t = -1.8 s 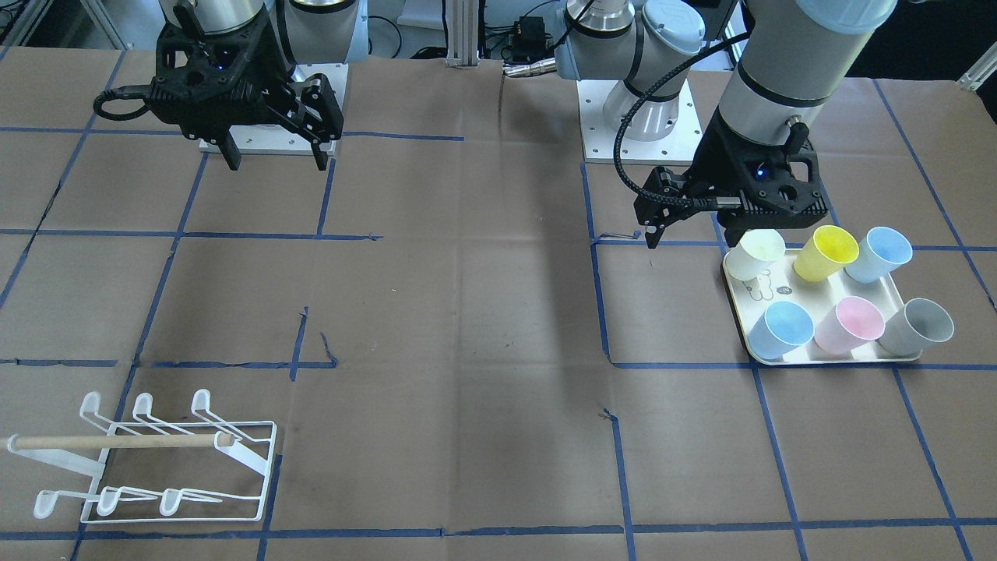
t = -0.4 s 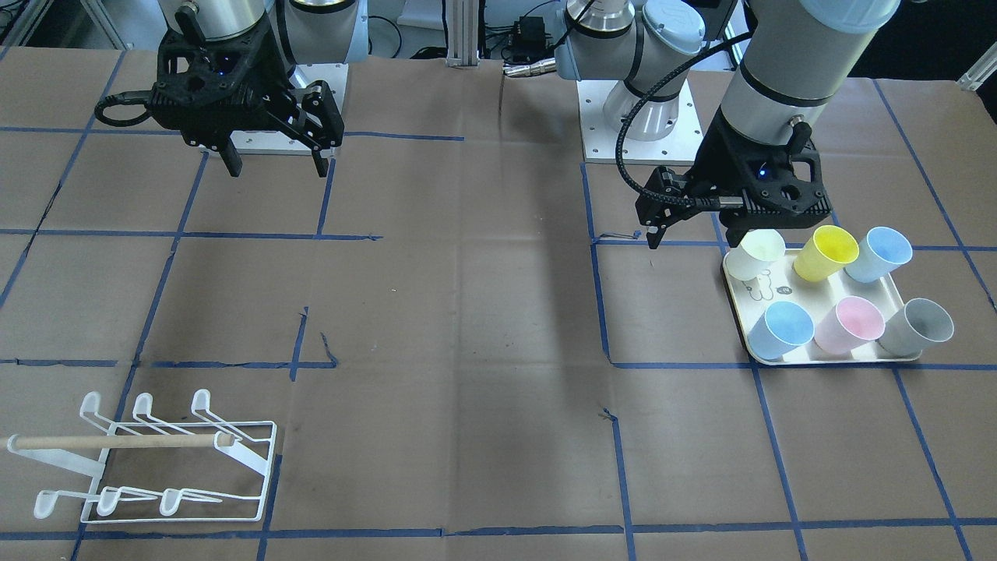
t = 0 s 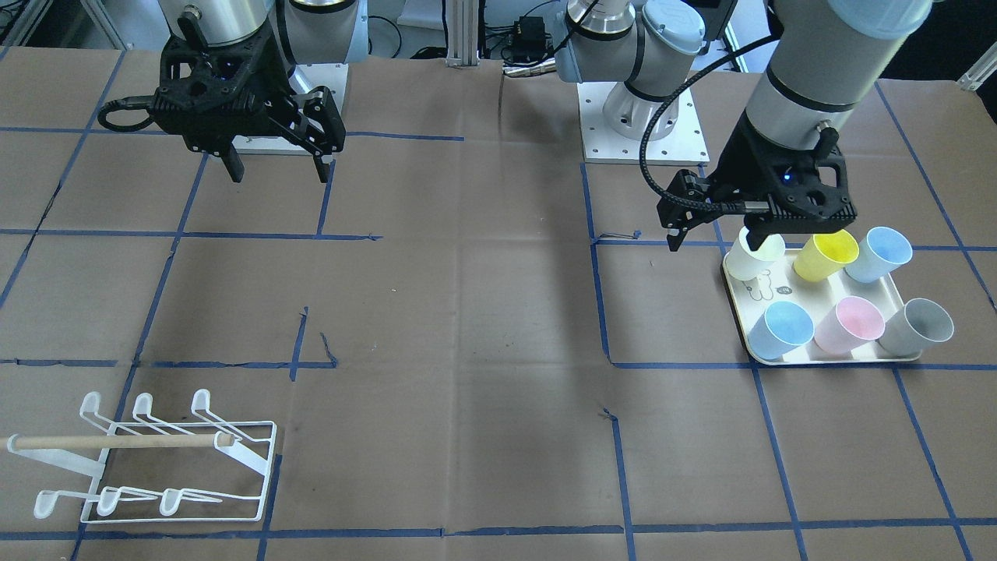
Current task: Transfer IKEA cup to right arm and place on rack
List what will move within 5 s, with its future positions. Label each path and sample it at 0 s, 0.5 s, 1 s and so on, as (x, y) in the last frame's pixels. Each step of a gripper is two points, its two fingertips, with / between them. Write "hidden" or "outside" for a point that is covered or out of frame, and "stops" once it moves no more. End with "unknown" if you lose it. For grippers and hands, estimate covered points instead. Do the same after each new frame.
light blue cup: (780, 329) (780, 329) (780, 329) (780, 329) (780, 329) (781, 329) (782, 331) (787, 332) (814, 331) (832, 337) (806, 350)
robot's left gripper: (750, 246)/(678, 246) (841, 254)/(770, 250) (858, 268)/(790, 262) (855, 295)/(795, 292) (822, 320)/(767, 318) (795, 324)/(743, 323) (789, 324)/(744, 323) (773, 326)/(770, 326) (801, 320)/(799, 319) (848, 308)/(846, 308) (779, 330)/(777, 329)
robot's right gripper: (324, 177)/(246, 177) (326, 183)/(248, 183) (327, 188)/(249, 188) (327, 193)/(249, 192) (333, 219)/(254, 219) (356, 239)/(280, 246) (375, 246)/(304, 257) (394, 240)/(332, 262) (409, 222)/(365, 252) (409, 202)/(386, 236) (400, 189)/(392, 225)

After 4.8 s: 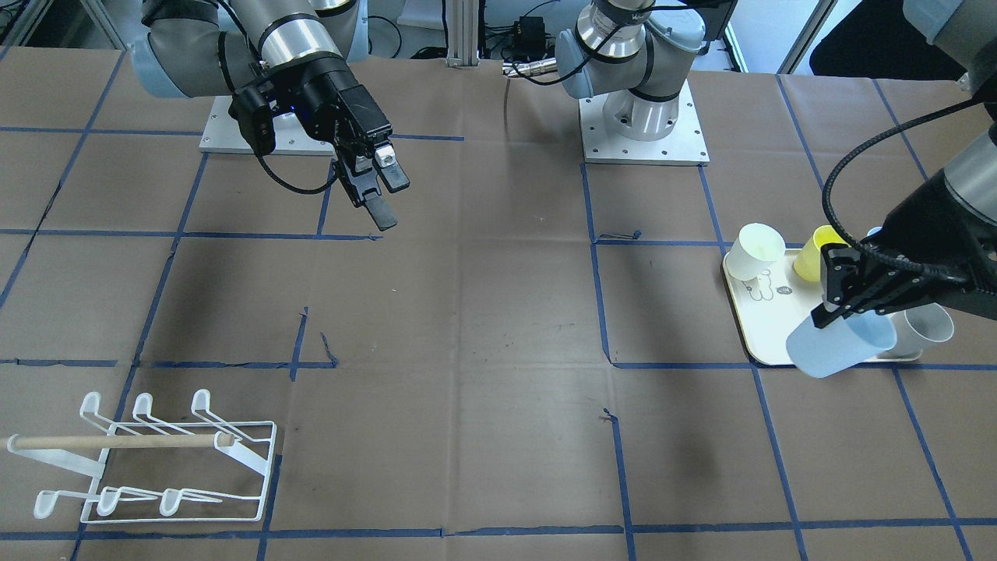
light blue cup: (840, 343) (763, 360) (686, 377) (596, 338) (534, 306) (516, 293) (498, 280) (488, 273) stops
robot's left gripper: (823, 320)/(821, 320) (737, 330)/(736, 329) (675, 339)/(674, 337) (584, 312)/(582, 310) (520, 266)/(519, 264) (485, 245)/(484, 244) stops
robot's right gripper: (403, 193)/(390, 228) (399, 190)/(393, 229) (398, 197)/(395, 238) (390, 217)/(393, 250) (405, 265)/(407, 283) (422, 267)/(429, 280) (446, 268)/(448, 278) (458, 276)/(459, 286) (467, 289)/(466, 297) (473, 293)/(471, 300) (478, 293)/(475, 300)

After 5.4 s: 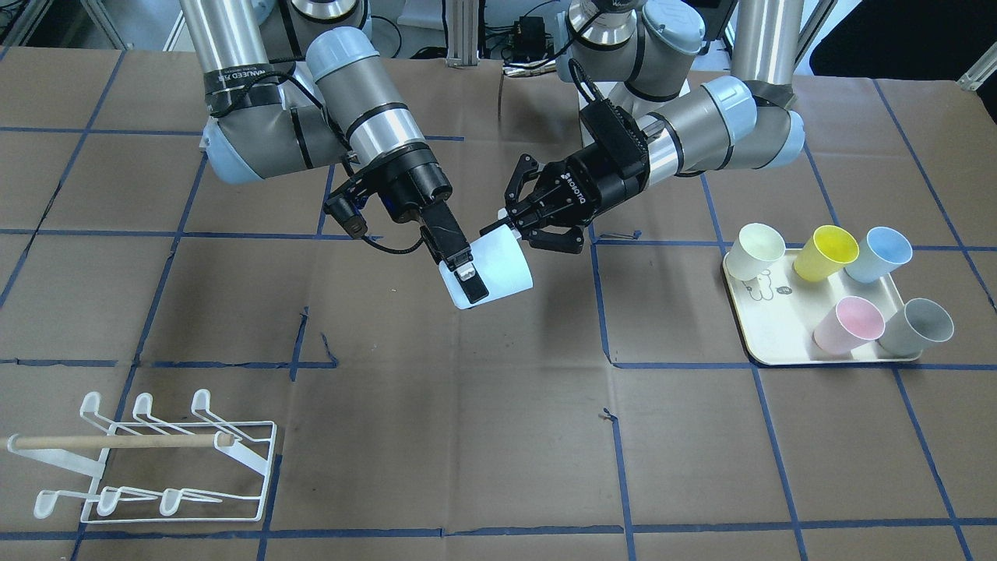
light blue cup: (488, 271) (488, 269) (489, 267) (468, 275) (398, 309) (328, 343) (262, 384) (197, 431) (132, 477) (130, 491) (138, 491)
robot's left gripper: (483, 241)/(482, 239) (488, 248)/(480, 234) (505, 266)/(482, 228) (608, 298)/(560, 235) (685, 312)/(629, 250) (773, 391)/(701, 344) (786, 414)/(700, 398) (737, 286)/(662, 284) (747, 223)/(675, 225) (792, 192)/(728, 192) (823, 186)/(766, 187)
robot's right gripper: (480, 295)/(476, 301) (483, 300)/(480, 304) (484, 300)/(482, 304) (483, 300)/(481, 304) (451, 323)/(452, 327) (346, 368)/(356, 371) (232, 429)/(230, 433) (161, 494)/(132, 490) (140, 521)/(84, 517) (132, 537)/(71, 534) (146, 537)/(88, 534)

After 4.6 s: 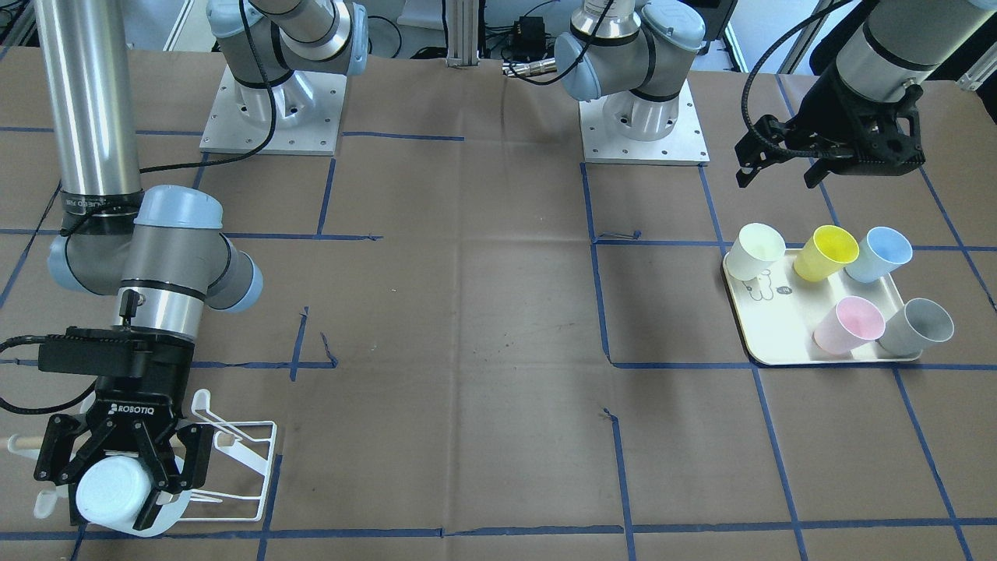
light blue cup: (131, 494) (140, 490) (149, 486) (155, 489) (169, 496) (182, 504) stops
white cup: (756, 252) (756, 252) (756, 252) (756, 253) (756, 254) (757, 255) (773, 262) (778, 299) (775, 345) (770, 389) (687, 367)
robot's left gripper: (801, 186)/(739, 186) (824, 190)/(767, 191) (799, 224)/(746, 226) (772, 244)/(722, 245) (765, 247)/(719, 248) (749, 246)/(738, 247) (756, 248)/(755, 248) (811, 251)/(810, 251) (848, 300)/(846, 300) (761, 348)/(759, 347) (637, 331)/(635, 329)
robot's right gripper: (135, 538)/(74, 535) (149, 536)/(91, 533) (156, 529)/(100, 525) (160, 528)/(101, 524) (177, 521)/(90, 514) (173, 516)/(83, 510) (168, 483)/(68, 480) (232, 386)/(144, 398) (300, 302)/(247, 337) (333, 268)/(318, 310) (340, 260)/(350, 295)

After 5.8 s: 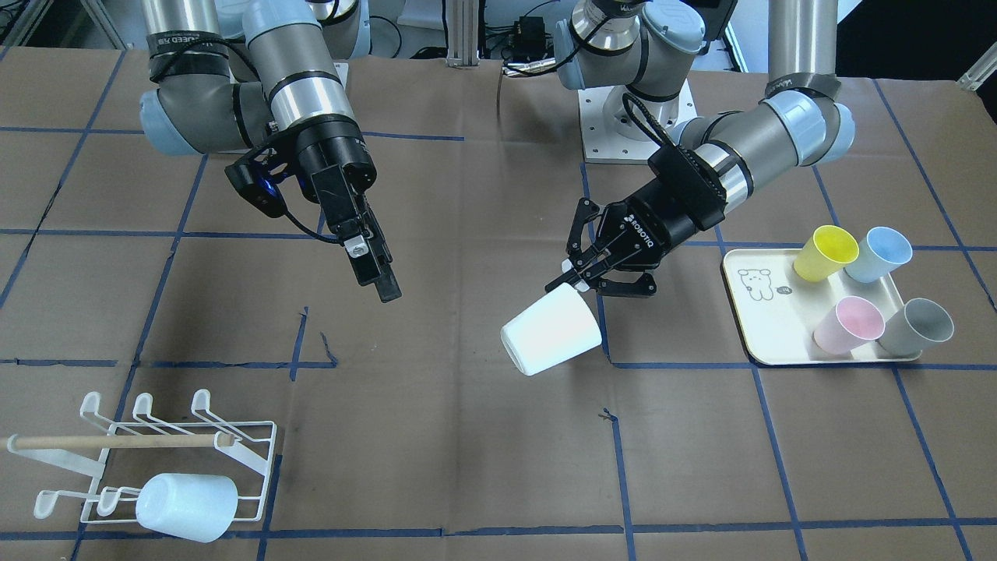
white cup: (551, 330) (531, 313) (510, 296) stops
robot's left gripper: (549, 295)/(548, 294) (531, 270)/(530, 268) (508, 259)/(507, 257) (507, 258)/(506, 256) (507, 257)/(506, 255) (507, 257)/(506, 255) (507, 257)/(506, 255) (507, 257)/(505, 254) (508, 257)/(505, 253) (517, 269)/(499, 241) (545, 282)/(503, 216)
robot's right gripper: (368, 281)/(387, 299) (393, 292)/(411, 299) (433, 283)/(442, 288) (457, 277)/(461, 283) (479, 285)/(479, 287) (498, 295)/(494, 296) (509, 305)/(497, 308) (510, 313)/(498, 315) stops

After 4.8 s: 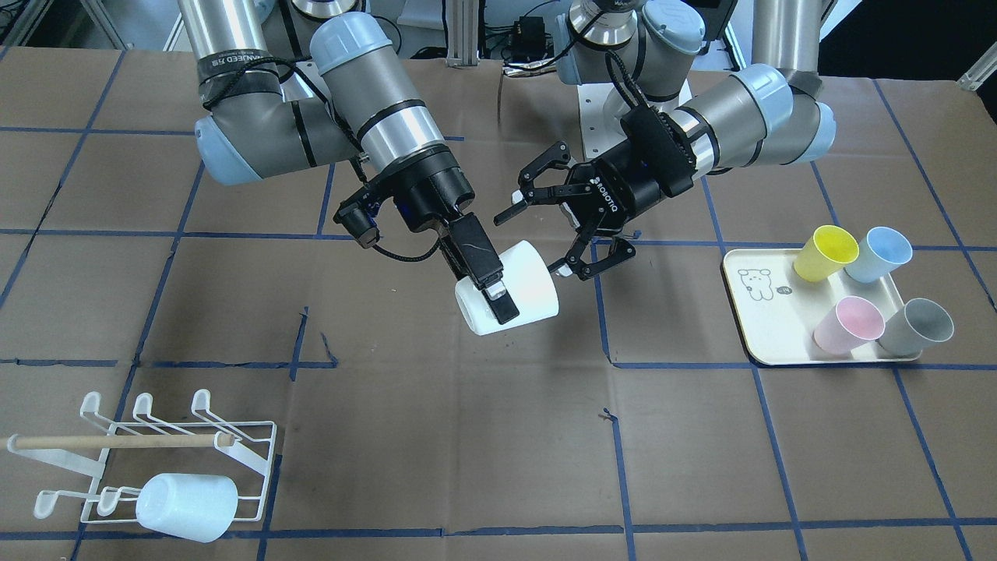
white cup: (508, 290) (492, 299) (379, 344) (267, 389) (173, 424) (86, 456) (2, 486) (8, 496) (14, 505) (28, 508) (58, 497)
robot's left gripper: (527, 276)/(497, 228) (578, 290)/(530, 221) (633, 305)/(579, 241) (701, 329)/(636, 285) (745, 300)/(671, 288) (749, 226)/(677, 229) (735, 213)/(666, 216) (735, 214)/(663, 218) (728, 217)/(655, 220) stops
robot's right gripper: (512, 318)/(502, 319) (508, 322)/(500, 322) (439, 361)/(437, 359) (275, 422)/(271, 422) (155, 450)/(122, 451) (36, 476)/outside outside outside outside (25, 545)/outside (39, 537)/outside

